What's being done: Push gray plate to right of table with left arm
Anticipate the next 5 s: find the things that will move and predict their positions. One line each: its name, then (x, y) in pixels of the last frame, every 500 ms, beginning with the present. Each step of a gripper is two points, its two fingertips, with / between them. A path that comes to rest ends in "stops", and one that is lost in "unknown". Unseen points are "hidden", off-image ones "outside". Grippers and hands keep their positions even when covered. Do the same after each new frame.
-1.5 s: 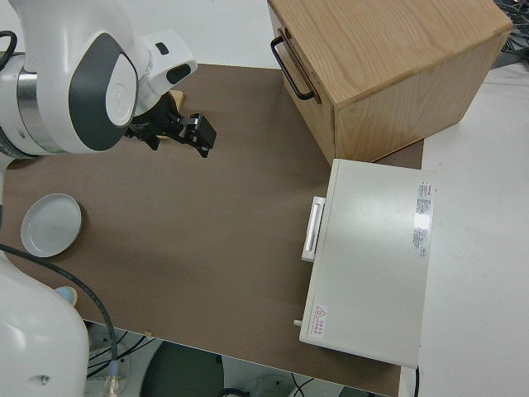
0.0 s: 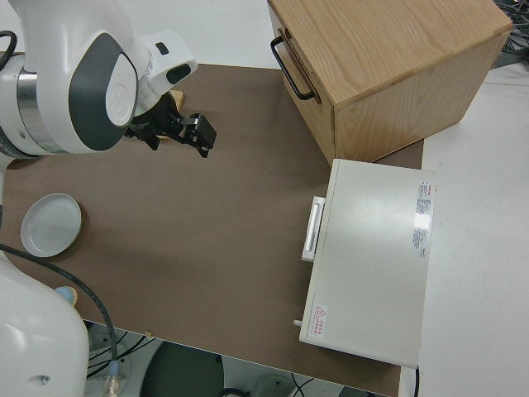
gray plate: (51, 225) (51, 225) (51, 225) (51, 225) (51, 225) (51, 225) (54, 225) (75, 229) (102, 230) (132, 231) (161, 231)
left gripper: outside outside outside outside outside (26, 233)/(28, 229) (26, 234)/(27, 230) (46, 240)/(48, 236) (72, 243)/(75, 239) (101, 244)/(104, 240) (130, 246)/(133, 241)

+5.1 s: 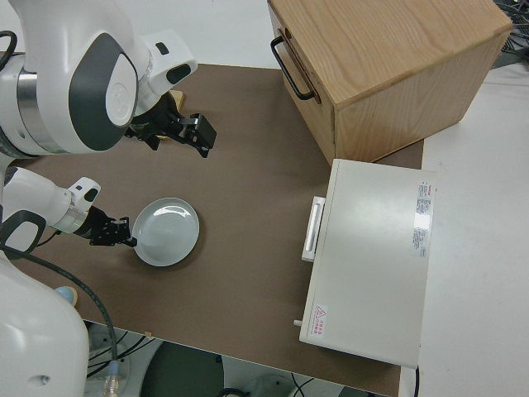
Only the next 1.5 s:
left gripper: (134, 246)/(136, 241) (98, 232)/(114, 224) (63, 219)/(91, 206) (30, 187)/(60, 170)

